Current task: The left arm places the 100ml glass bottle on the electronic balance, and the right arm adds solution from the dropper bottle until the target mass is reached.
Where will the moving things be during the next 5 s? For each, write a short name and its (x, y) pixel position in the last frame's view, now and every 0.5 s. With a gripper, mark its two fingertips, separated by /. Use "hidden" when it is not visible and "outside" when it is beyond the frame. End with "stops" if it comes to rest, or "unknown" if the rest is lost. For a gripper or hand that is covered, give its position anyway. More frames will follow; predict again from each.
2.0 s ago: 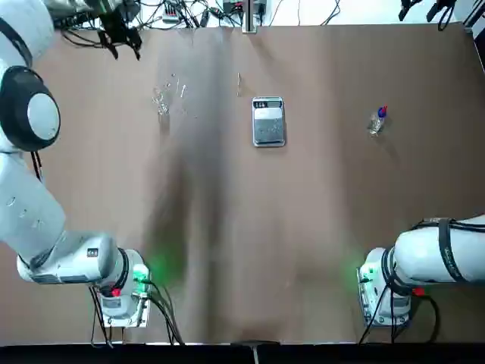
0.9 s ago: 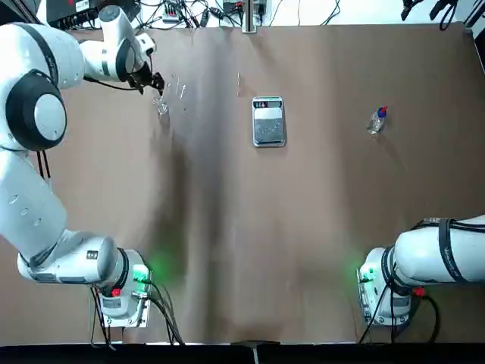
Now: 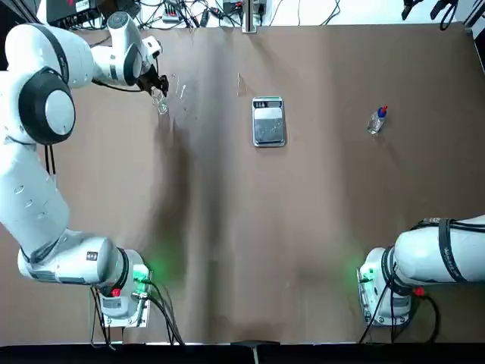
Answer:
clear glass bottle: (161, 102) (161, 102) (161, 102) (161, 102) (161, 102) (163, 96) (194, 93) (223, 97) (242, 104) (261, 111) (267, 114)
left gripper: (151, 96)/(166, 97) (152, 96)/(164, 97) (151, 98)/(163, 99) (151, 97)/(164, 98) (151, 97)/(163, 98) (155, 91)/(166, 92) (187, 88)/(198, 88) (216, 92)/(228, 92) (235, 99)/(248, 98) (254, 106)/(267, 105) (259, 108)/(275, 106)

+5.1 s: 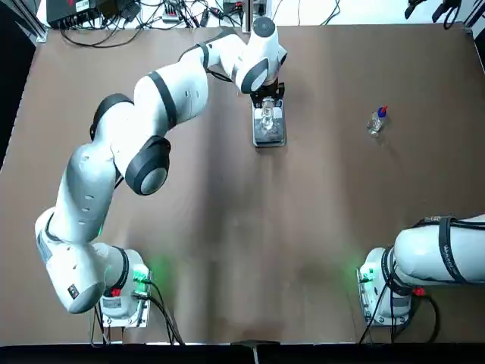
left gripper: (259, 108)/(276, 105) (250, 88)/(272, 83) outside outside outside outside outside (94, 24)/(115, 23) (97, 25)/(118, 25) (100, 27)/(122, 29) (104, 30)/(126, 32)
right gripper: (407, 18)/(434, 22) (406, 20)/(434, 23) (406, 16)/(434, 20) (405, 15)/(432, 18) (405, 14)/(432, 17) (402, 19)/(429, 22) (396, 42)/(420, 44) (389, 78)/(407, 80) (385, 95)/(399, 97) (382, 102)/(395, 103) (380, 109)/(391, 110)

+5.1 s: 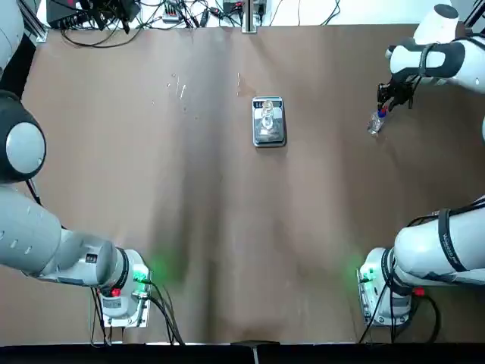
dropper with red bulb: (380, 117) (380, 117) (380, 117) (380, 117) (380, 117) (380, 117) (380, 117) (380, 116) (381, 114) (383, 111) (384, 107)
right gripper: (379, 111)/(390, 111) (380, 109)/(389, 110) (381, 108)/(389, 109) (382, 107)/(389, 109) (382, 108)/(388, 109) (383, 109)/(387, 110) (383, 109)/(386, 111) (383, 109)/(386, 111) (384, 107)/(387, 108) (385, 103)/(389, 105) (386, 100)/(390, 101)

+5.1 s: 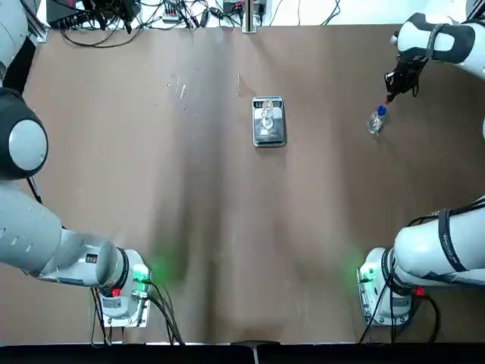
dropper with red bulb: (384, 107) (386, 105) (387, 103) (389, 100) (390, 96) (390, 96) (390, 95) (390, 94) (391, 92) (390, 88) (388, 84)
right gripper: (386, 99)/(390, 101) (388, 97)/(392, 99) (389, 95)/(393, 97) (391, 92)/(395, 94) (393, 88)/(396, 90) (393, 87)/(396, 89) (393, 87)/(397, 88) (393, 86)/(397, 87) (394, 83)/(398, 85) (393, 80)/(397, 82) (391, 76)/(394, 77)

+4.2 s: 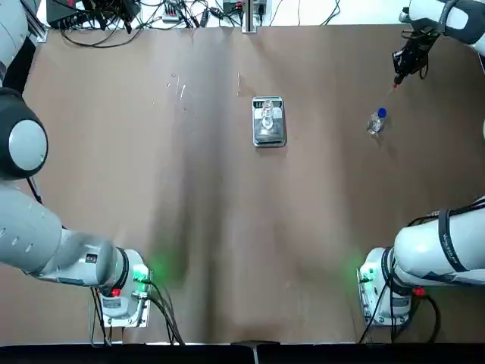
dropper with red bulb: (392, 91) (390, 87) (388, 82) (374, 79) (357, 77) (339, 72) (321, 71) (306, 74) (293, 79) (281, 85) (276, 90)
right gripper: (394, 83)/(398, 84) (392, 78)/(396, 80) (390, 74)/(394, 76) (376, 71)/(380, 73) (359, 68)/(363, 70) (341, 64)/(345, 66) (324, 62)/(327, 64) (308, 66)/(312, 67) (294, 71)/(298, 72) (282, 76)/(286, 78) (277, 81)/(281, 83)

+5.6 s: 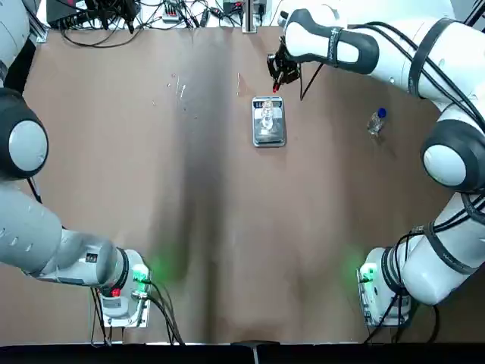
dropper with red bulb: (273, 96) (273, 95) (272, 95) (272, 95) (273, 94) (273, 93) (274, 93) (274, 93) (276, 82) (305, 63) (351, 59)
right gripper: (274, 87)/(277, 89) (273, 87)/(277, 88) (273, 87)/(277, 88) (273, 86)/(277, 88) (274, 85)/(278, 87) (274, 85)/(278, 87) (275, 86)/(279, 87) (275, 85)/(279, 86) (277, 74)/(281, 75) (307, 54)/(310, 56) (354, 51)/(358, 52)

